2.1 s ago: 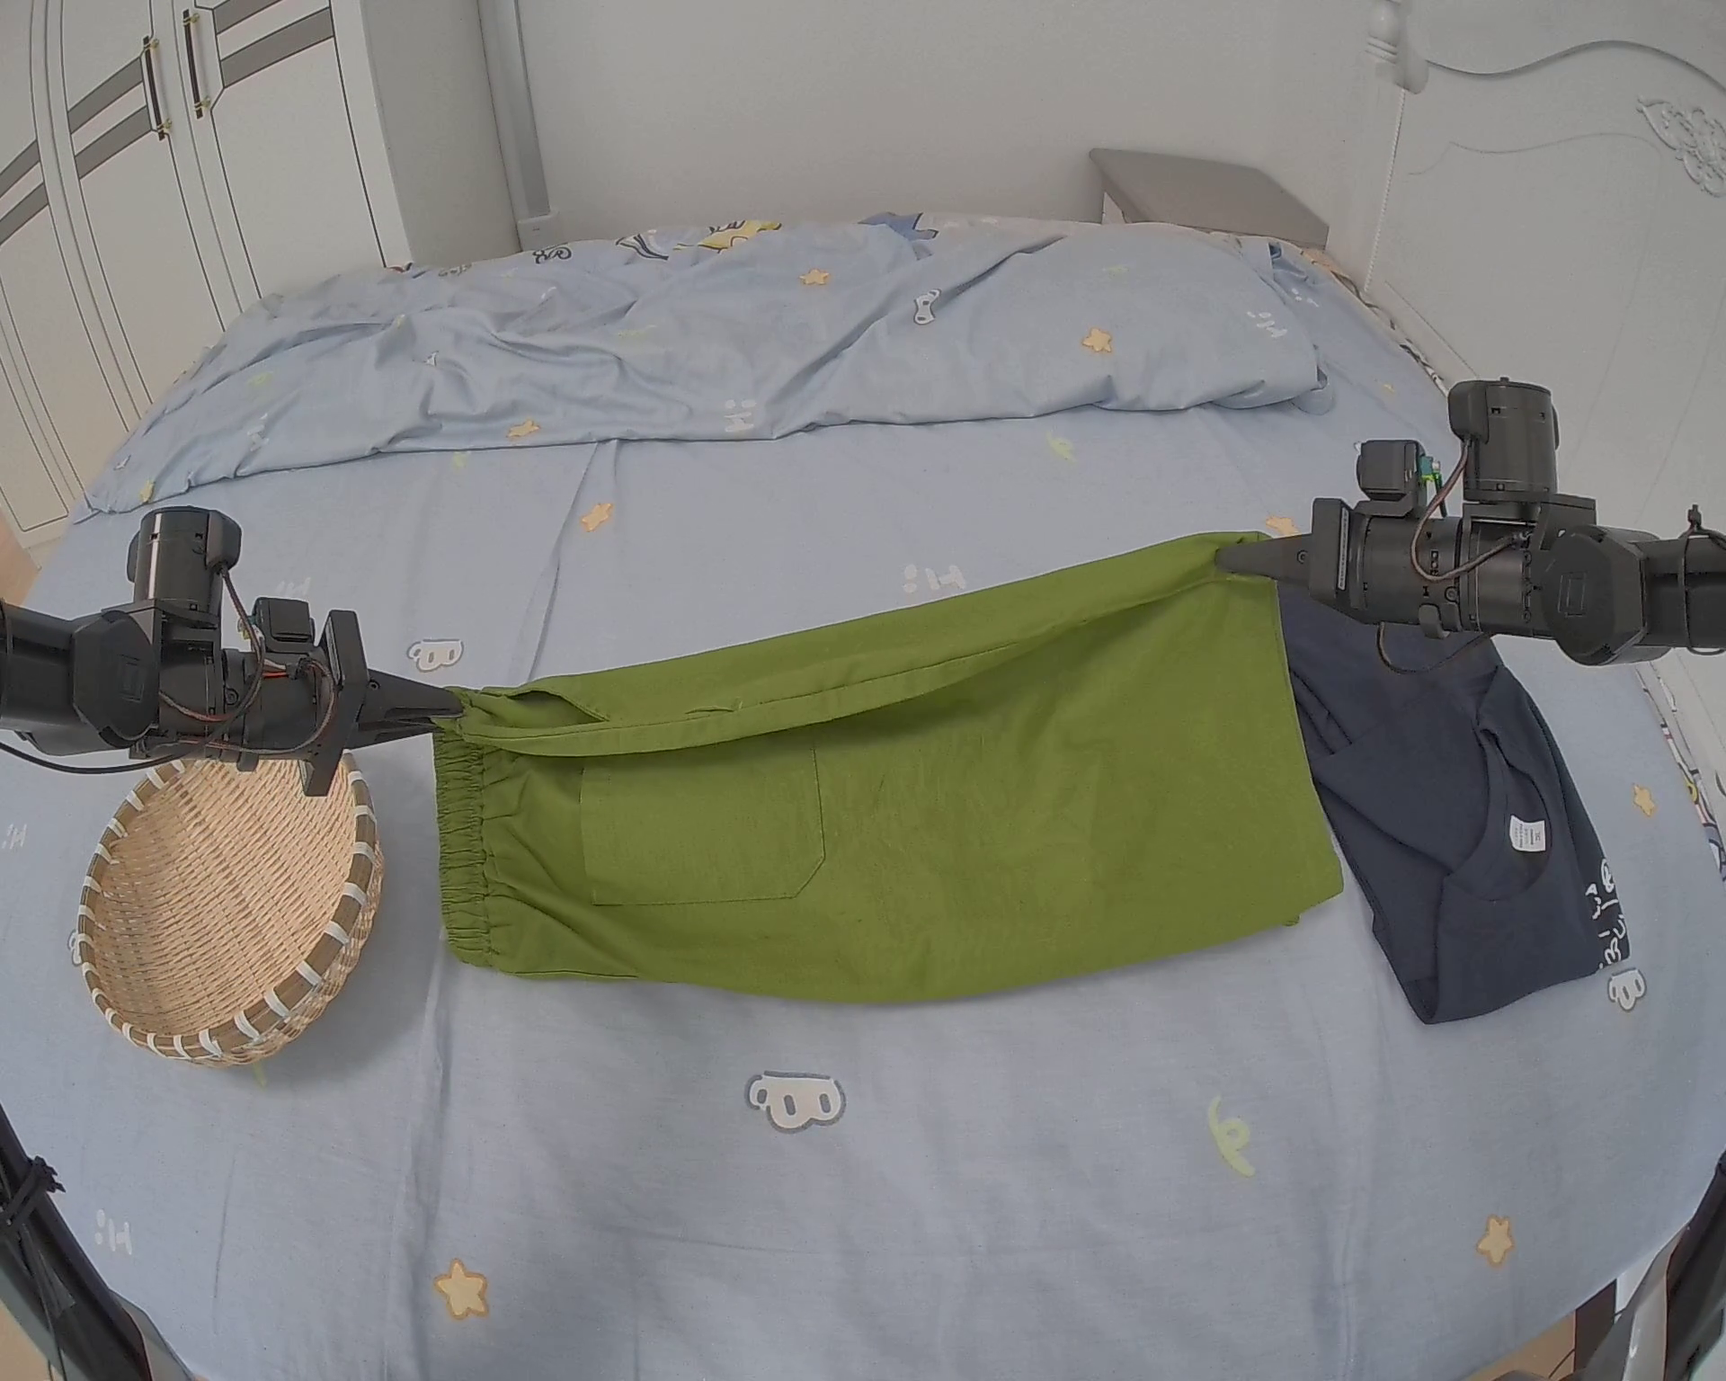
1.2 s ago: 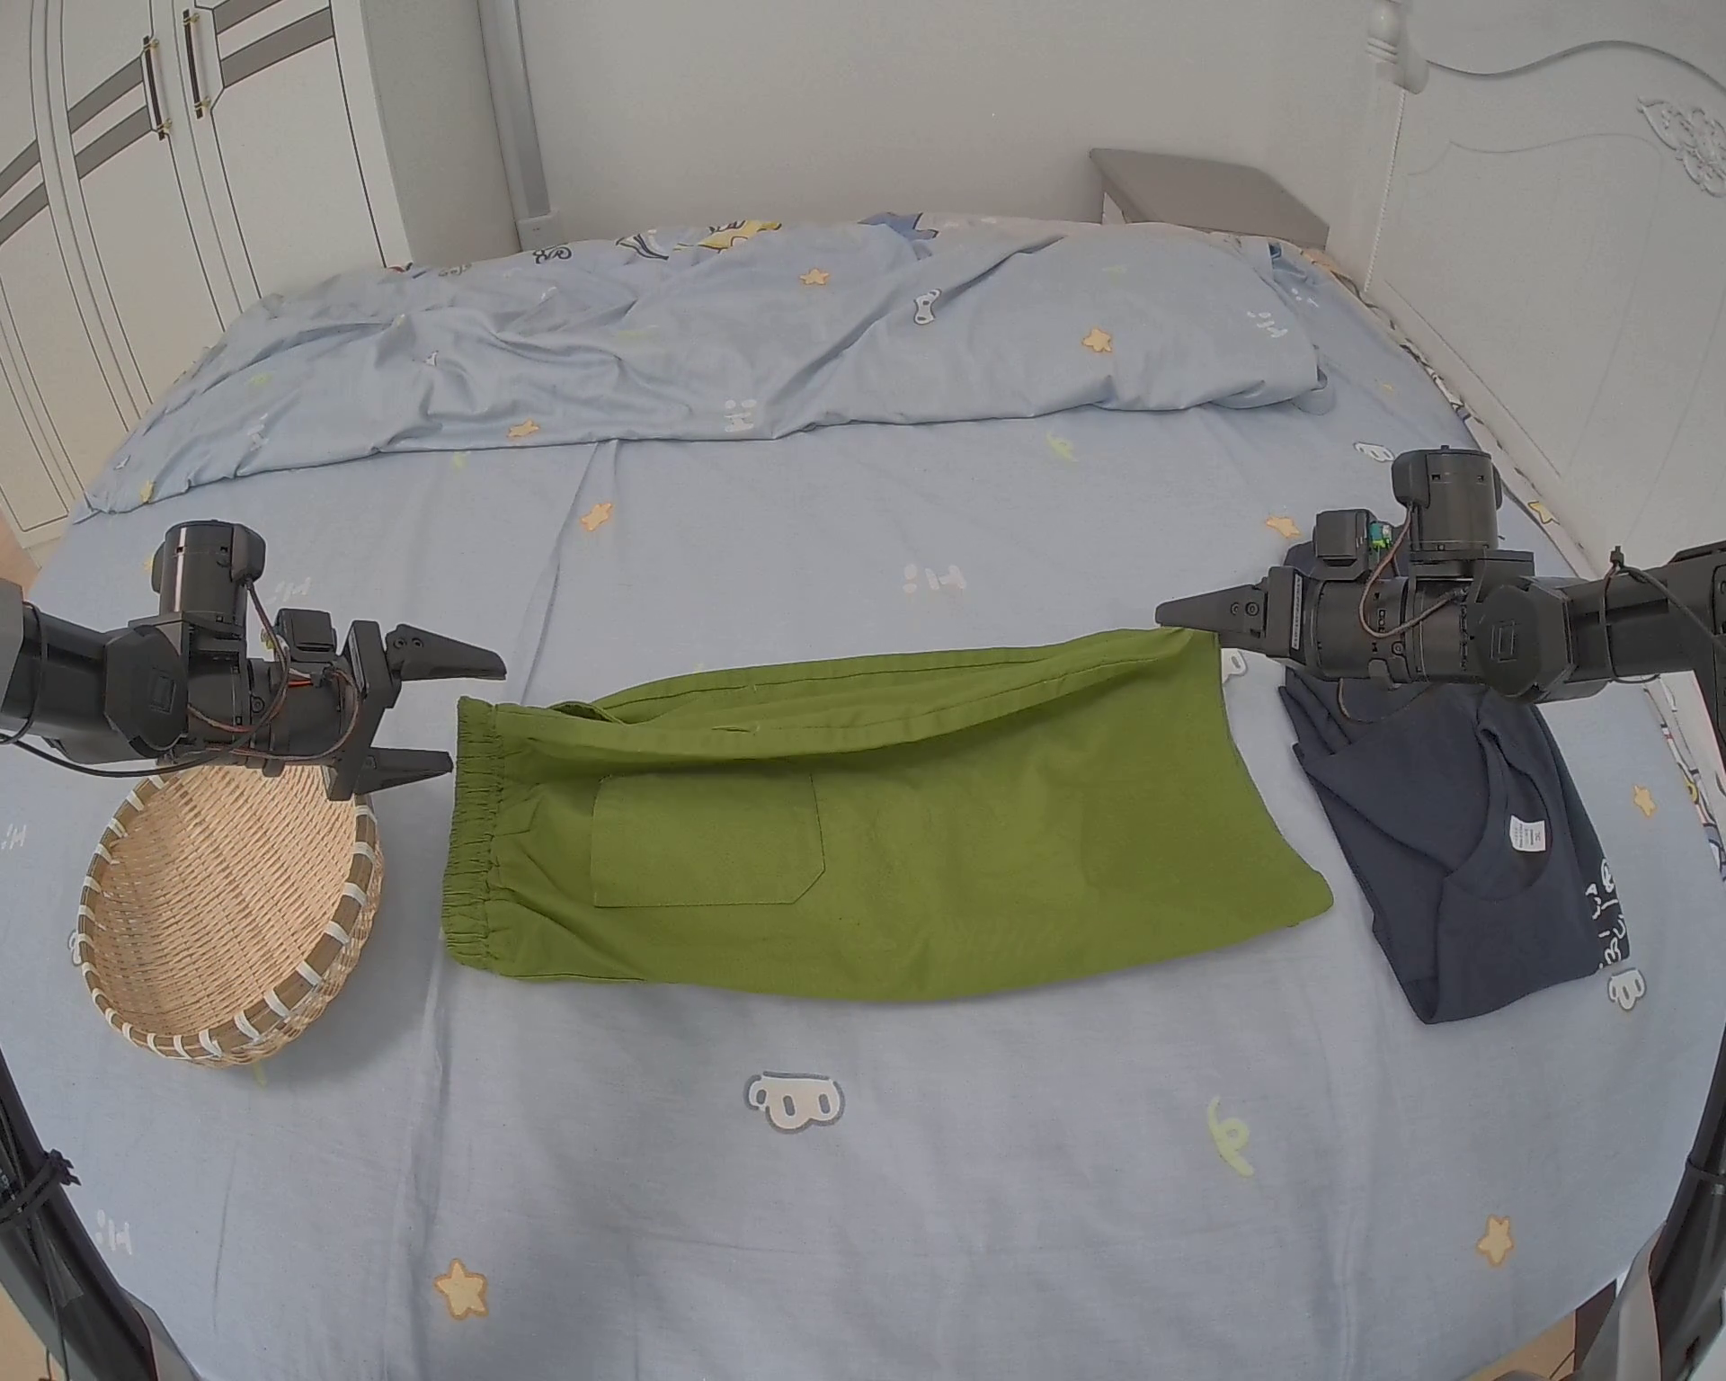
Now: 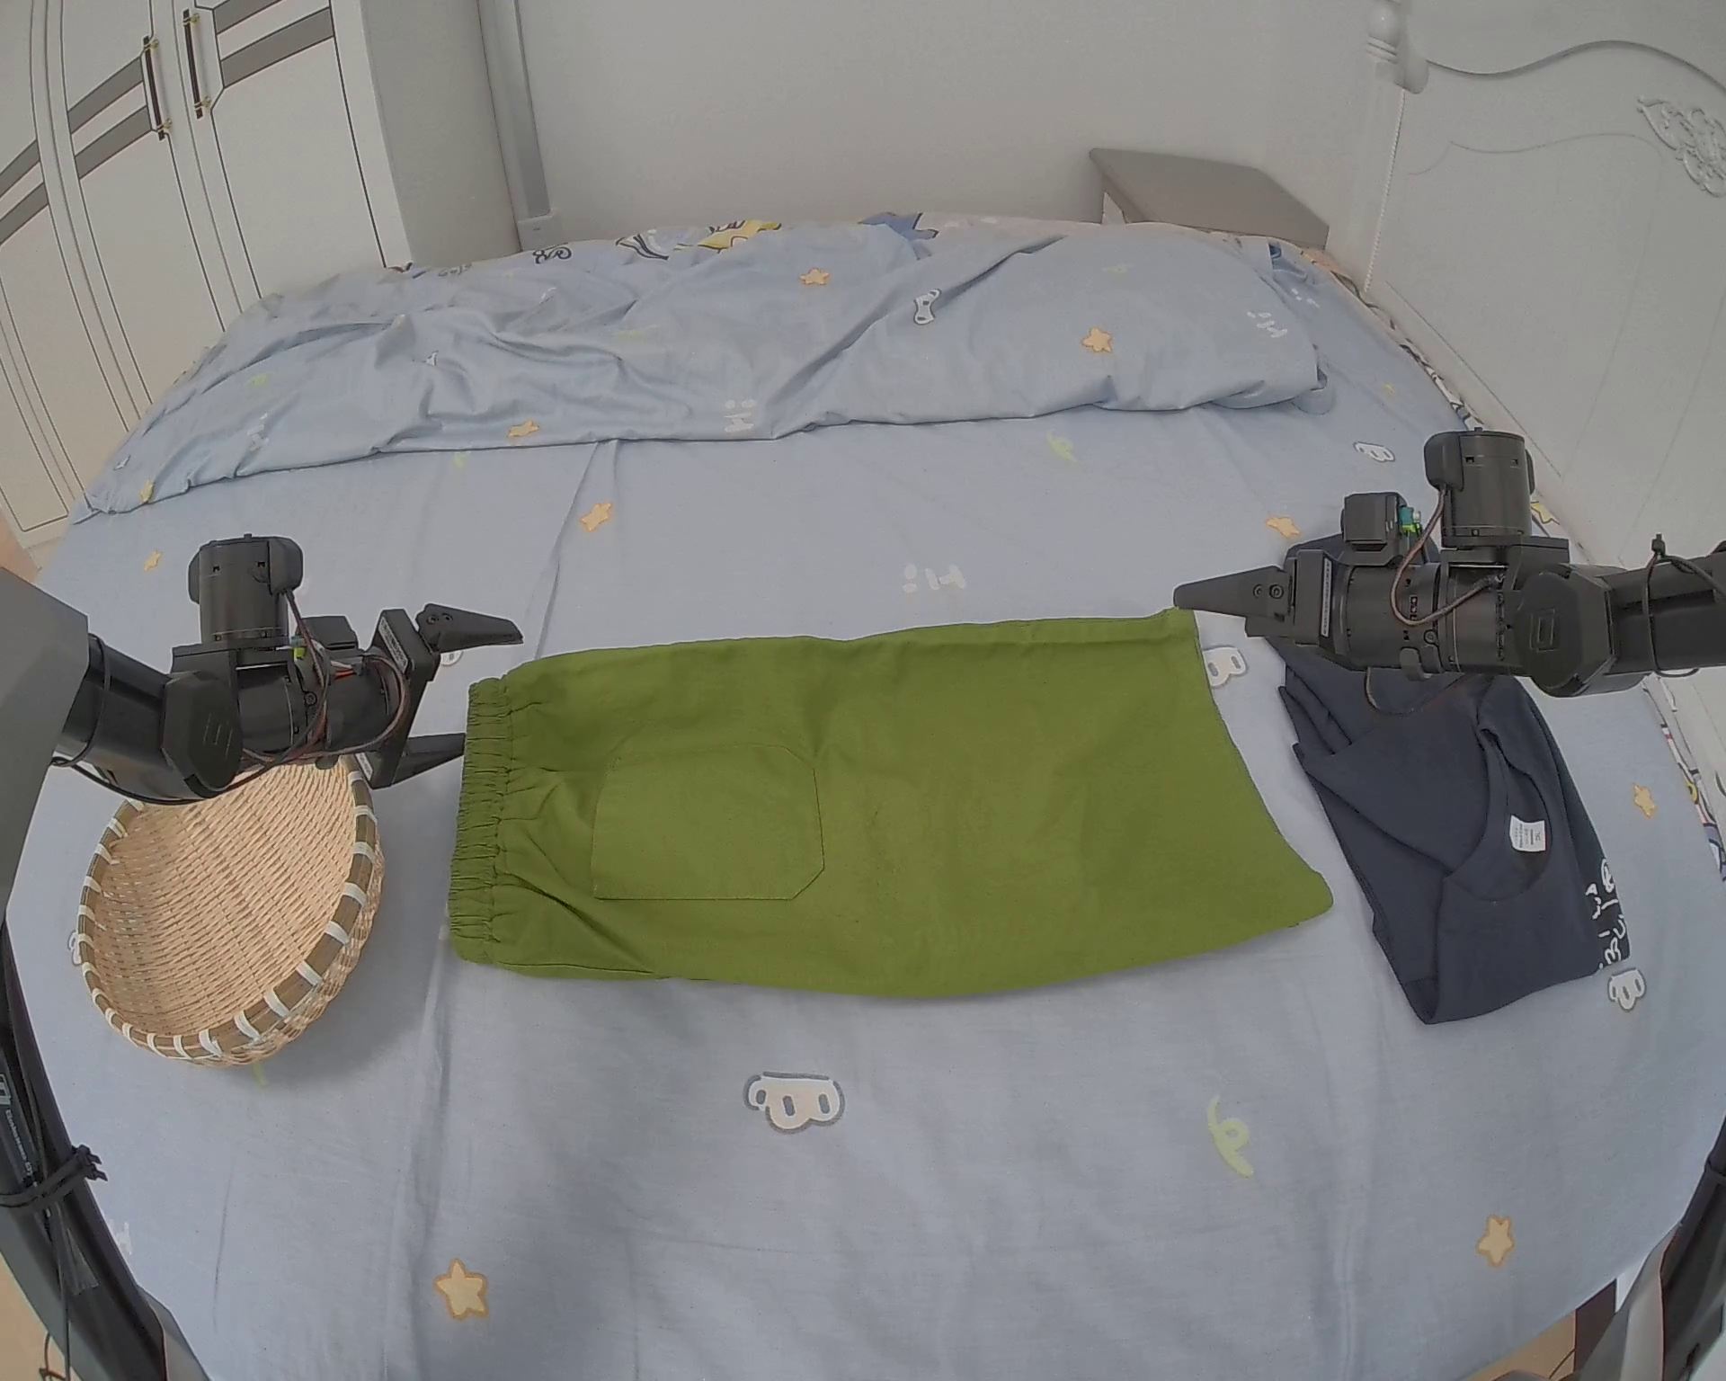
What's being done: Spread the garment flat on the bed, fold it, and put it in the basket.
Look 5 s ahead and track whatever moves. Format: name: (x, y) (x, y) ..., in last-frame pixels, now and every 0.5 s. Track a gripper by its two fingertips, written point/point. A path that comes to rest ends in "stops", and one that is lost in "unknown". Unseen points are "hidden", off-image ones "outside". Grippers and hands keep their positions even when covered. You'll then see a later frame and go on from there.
green shorts: (876, 807) (876, 807) (876, 807) (876, 807) (876, 807) (868, 800) (857, 796) (852, 796) (852, 798) (854, 805) (864, 841)
robot's left gripper: (461, 734)/(505, 632) (477, 817)/(537, 732) (491, 853)/(561, 784) (470, 854)/(537, 783) (520, 874)/(566, 798) (521, 820)/(528, 807) (500, 795)/(507, 780) (499, 790)/(506, 775) (499, 788)/(506, 773) (498, 787)/(505, 773) (490, 802)/(496, 787)
robot's right gripper: (1172, 604)/(1239, 629) (1220, 642)/(1286, 671) (1246, 649)/(1311, 674) (1240, 653)/(1305, 677) (1241, 653)/(1306, 677) (1242, 680)/(1308, 705) (1207, 801)/(1277, 822) (1183, 855)/(1253, 872) (1172, 849)/(1223, 889) (1213, 860)/(1216, 864) (1249, 841)/(1253, 845)

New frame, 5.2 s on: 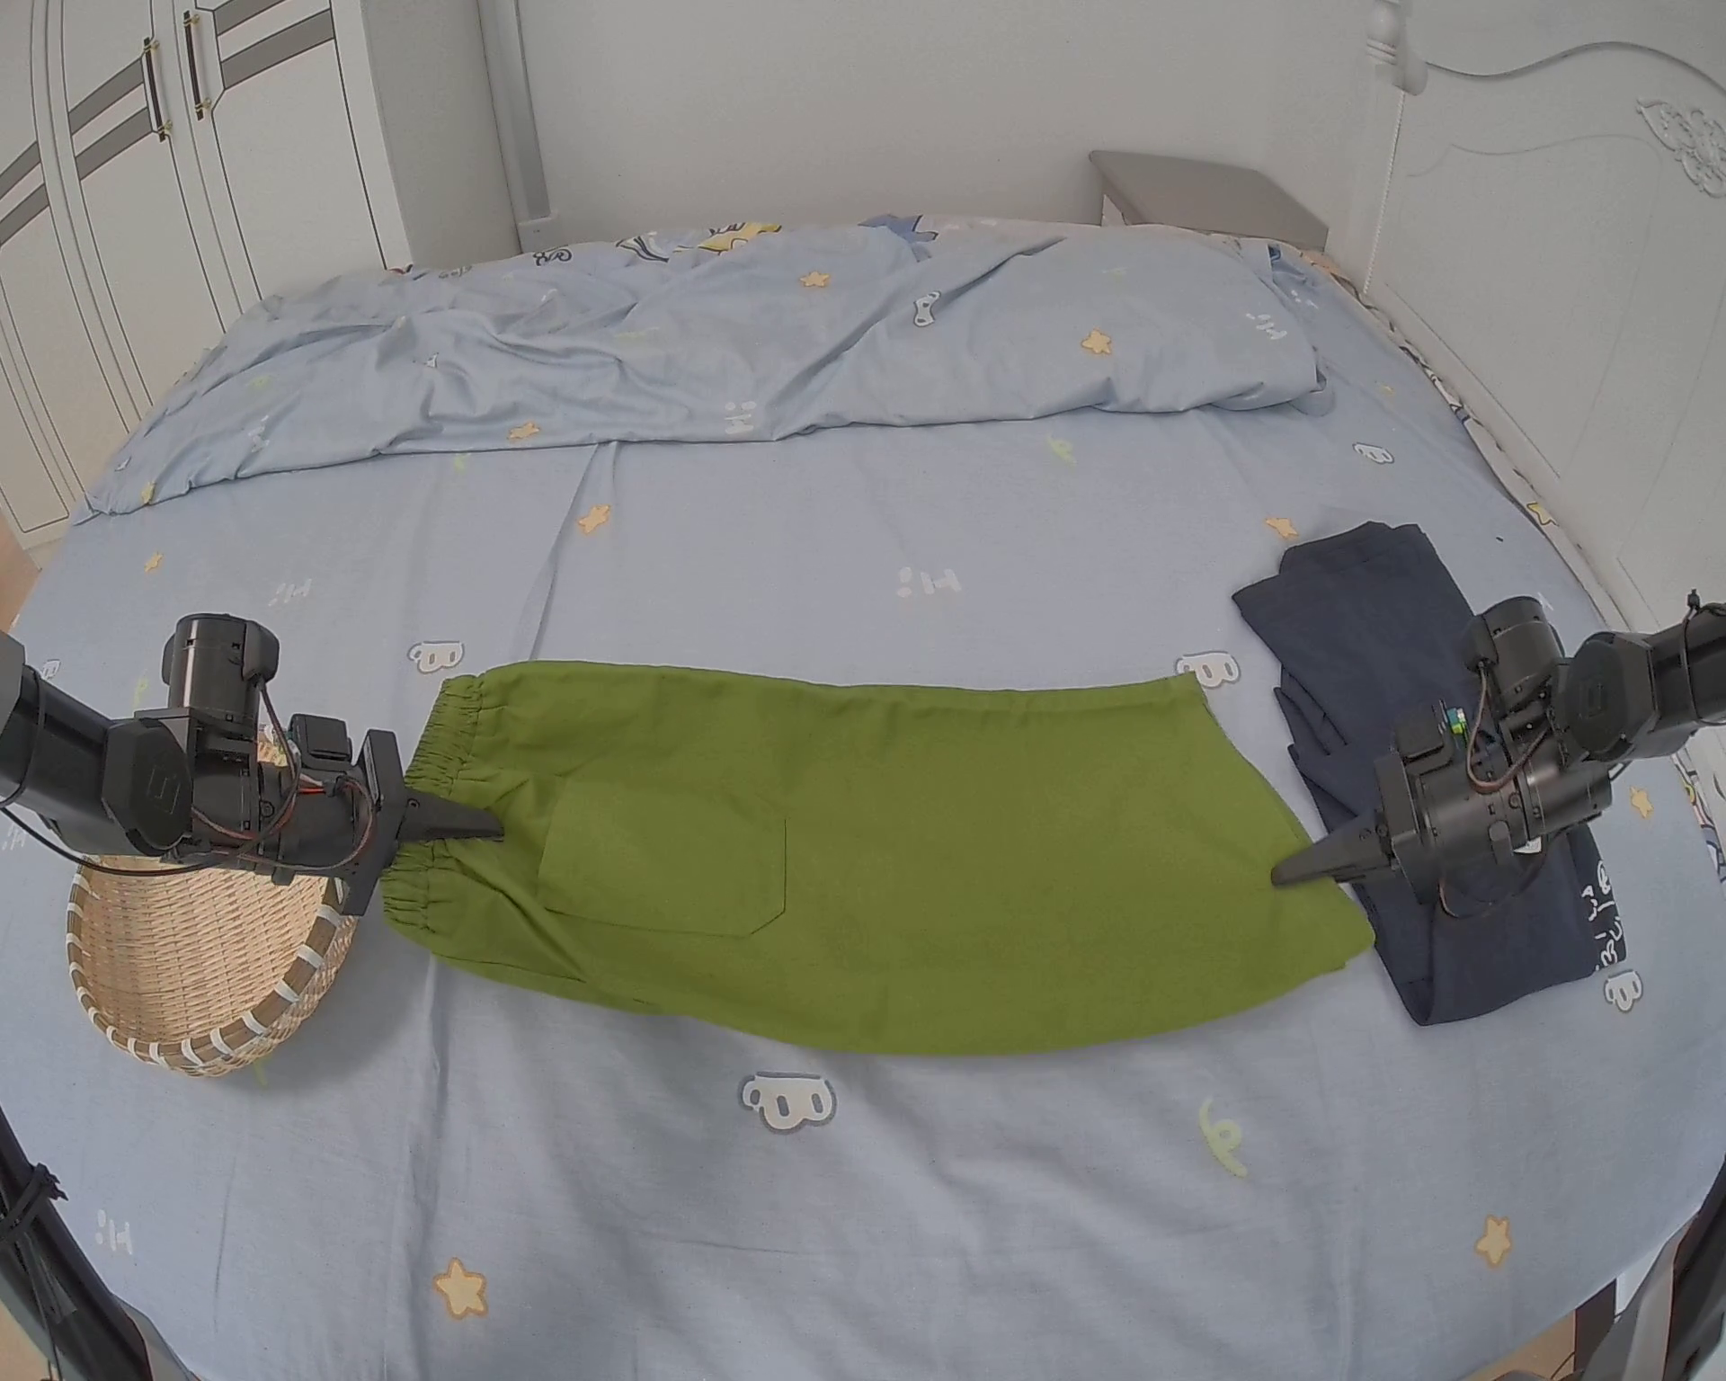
green shorts: (868, 855) (857, 976) (846, 1098) (806, 1140) (756, 1121) (769, 1100) (847, 1098) (887, 1123) (928, 1149) (942, 1158) (941, 1157)
robot's left gripper: (479, 835)/(487, 821) (452, 1018)/(461, 1007) (421, 1138)/(430, 1131) (384, 1109)/(395, 1104) (300, 1011)/(315, 1010) (401, 960)/(424, 962) (675, 995)/(707, 997) (914, 1059)/(950, 1056) (977, 1101)/(1085, 1090) (948, 1084)/(1168, 1040) (702, 1038)/(846, 979)
robot's right gripper: (1272, 878)/(1275, 882) (1304, 1100)/(1308, 1101) (1303, 1192)/(1312, 1190) (1307, 1083)/(1347, 1086) (1329, 859)/(1368, 883) (1318, 863)/(1362, 882) (1303, 884)/(1354, 898) (1301, 894)/(1351, 907) (1300, 894)/(1351, 908) (1291, 905)/(1342, 915) (1130, 1059)/(1204, 1019)

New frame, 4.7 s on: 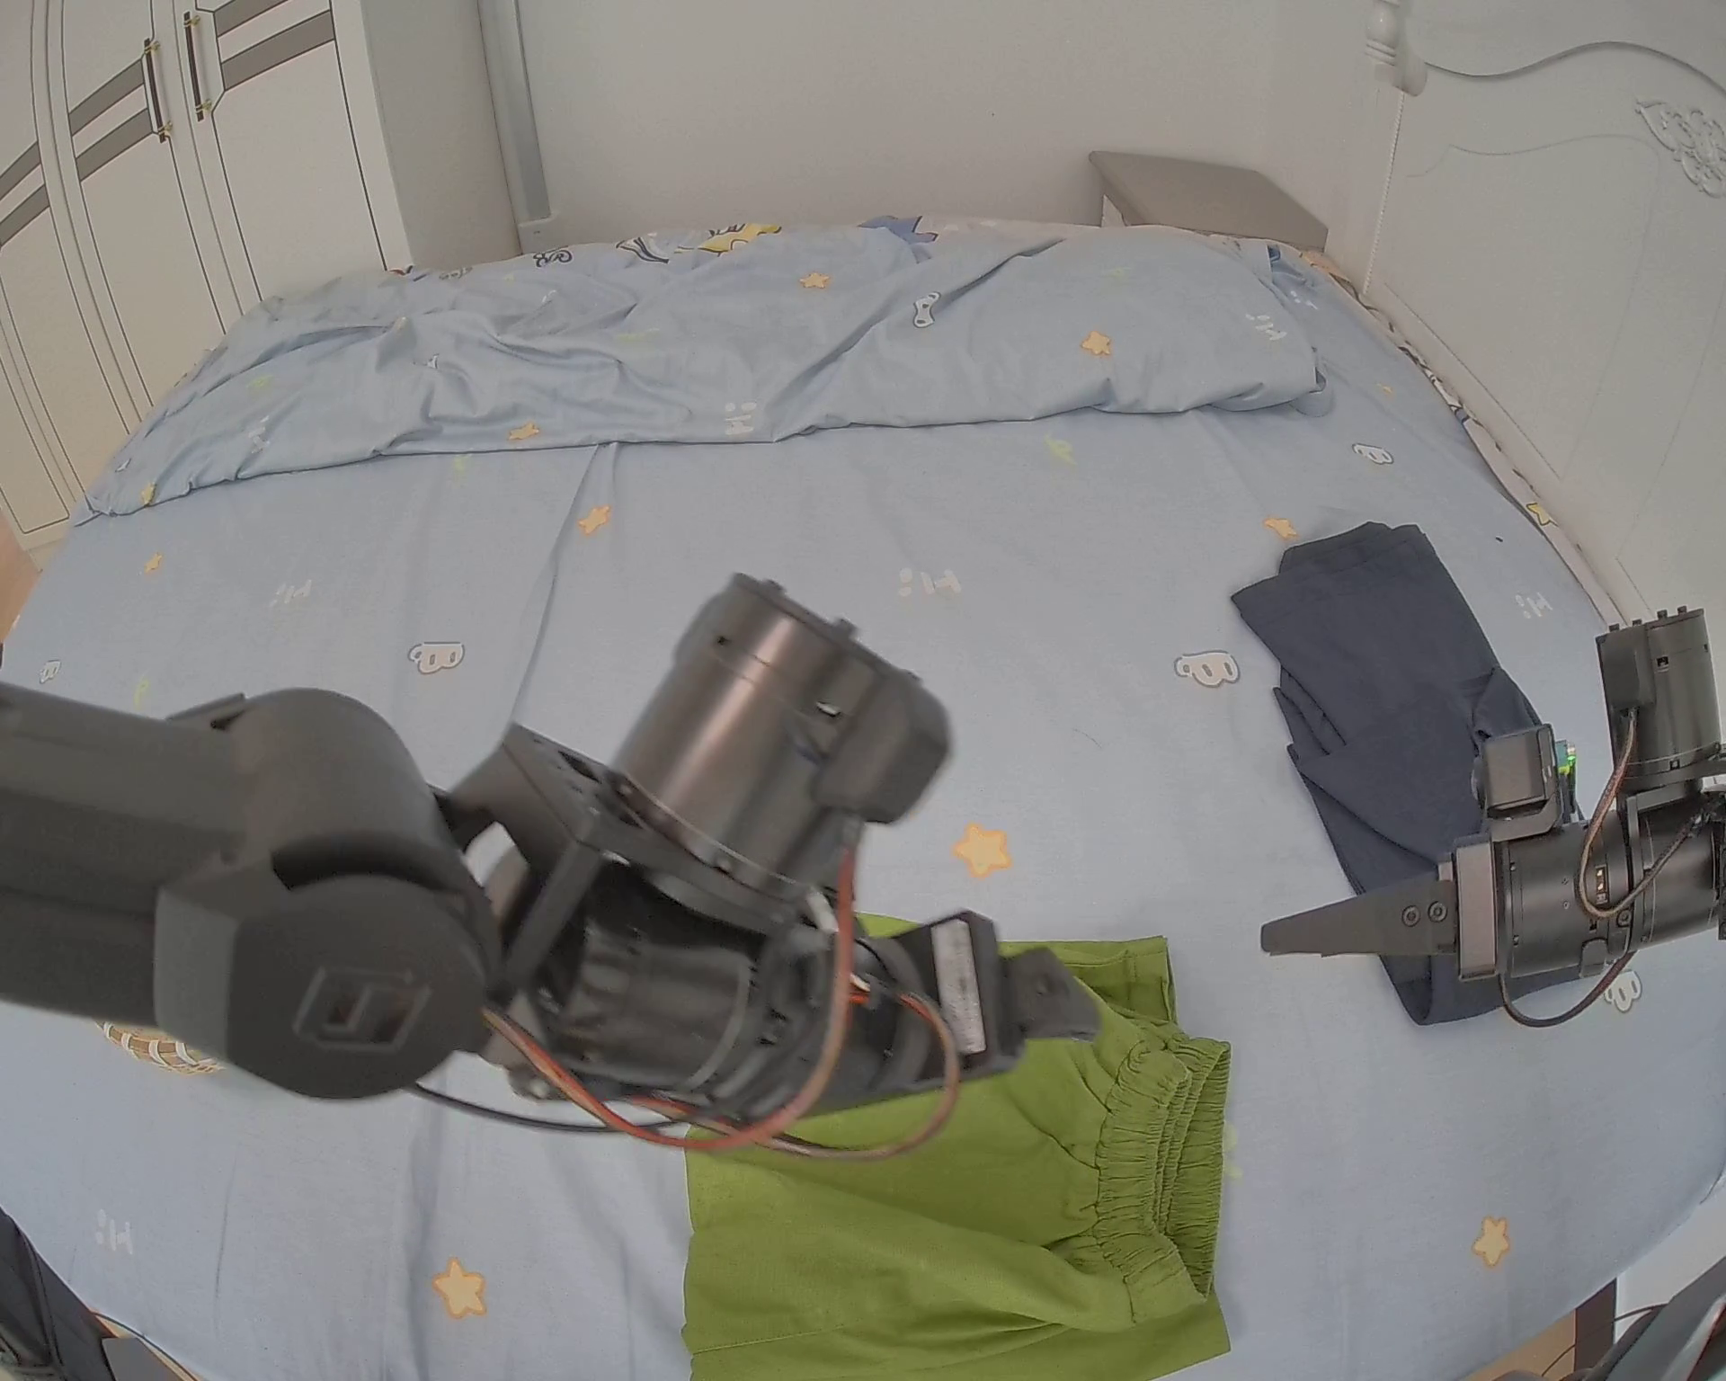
green shorts: (941, 1157) (941, 1157) (955, 1157) (967, 1158) (976, 1160) (979, 1160) (960, 1133) (814, 1069) (742, 1020) (758, 1036) (720, 987)
round wicker basket: (208, 895) (208, 895) (208, 895) (208, 895) (208, 895) (208, 895) (208, 895) (216, 898) (259, 909) (361, 933) (418, 952)
robot's left gripper: (876, 1064)/(1080, 1006) (660, 1058)/(771, 1009) (660, 1074)/(761, 1028) (713, 1115)/(818, 1076) (777, 1140)/(890, 1102) (849, 1151)/(859, 1147) (829, 1120)/(840, 1115) (688, 995)/(699, 989) (668, 950)/(679, 945) (686, 971)/(698, 966) (680, 927)/(692, 923)
robot's right gripper: (1259, 943)/(1311, 941) (1001, 1175)/(1101, 1107) (949, 1327)/(1054, 1246) (1061, 1328)/(1147, 1260) (1088, 1317)/(1168, 1256) (1093, 1312)/(1169, 1254) (1104, 1162)/(1181, 1130) (1196, 945)/(1263, 949) (1223, 916)/(1285, 922) stops

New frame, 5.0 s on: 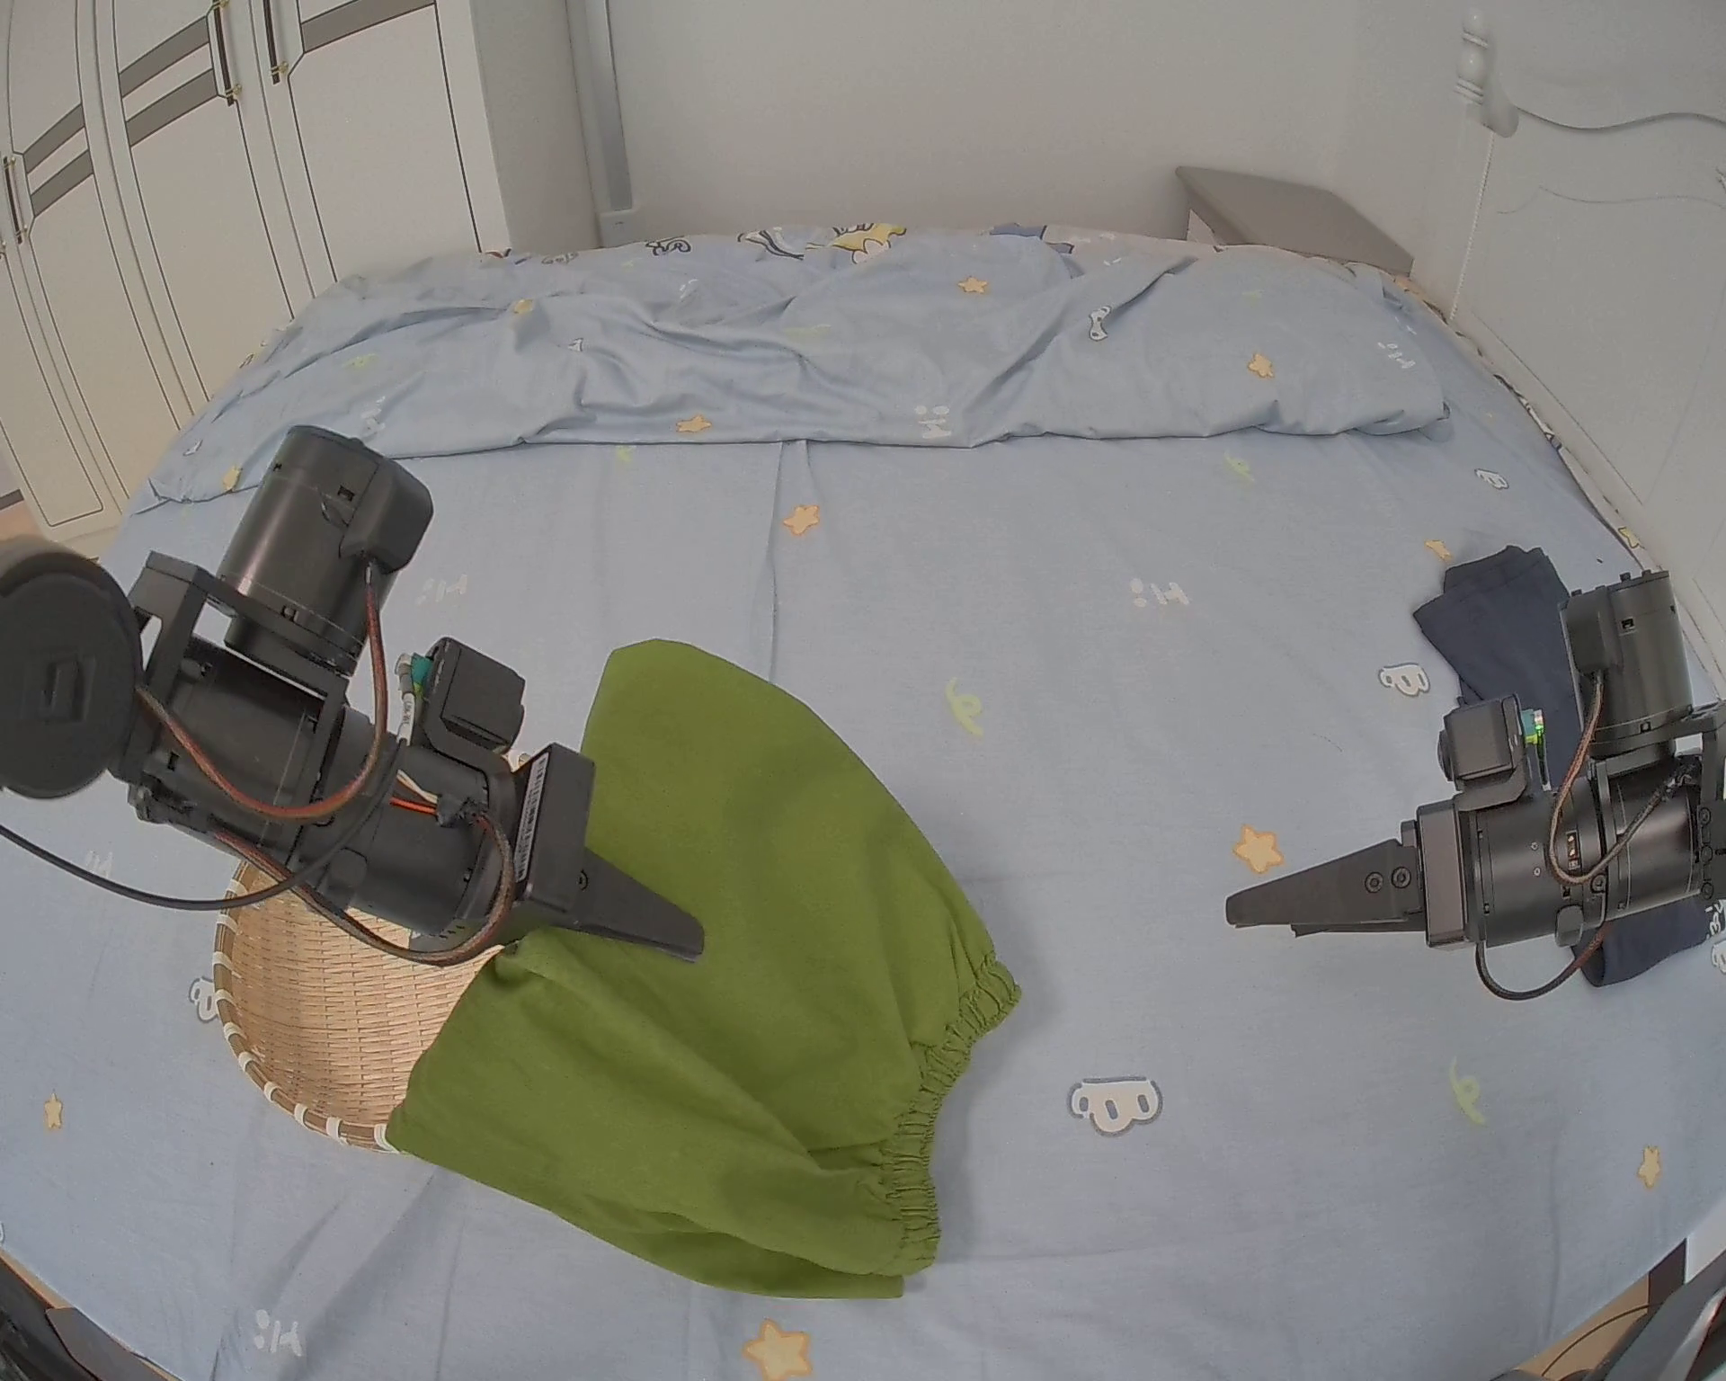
green shorts: (720, 987) (631, 809) (485, 734) (453, 842) (472, 914) stops
robot's left gripper: (680, 927)/(692, 923) (599, 742)/(611, 739) (400, 570)/(409, 564) (309, 730)/(317, 724) (312, 887)/(320, 882) (366, 964)/(374, 960) (379, 996)/(413, 981) (292, 929)/(393, 877) (219, 839)/(326, 785) (85, 948)/(182, 939) (55, 1142)/(136, 1146)
robot's right gripper: (1225, 915)/(1287, 921) (1226, 913)/(1288, 919) (1241, 901)/(1298, 906) (1238, 910)/(1295, 912) (1232, 931)/(1289, 927) (1230, 937)/(1288, 932) (1228, 939)/(1286, 934) (1231, 937)/(1288, 931) (1305, 909)/(1355, 895) (1553, 1127)/(1577, 1027) (1564, 1300)/(1604, 1181)

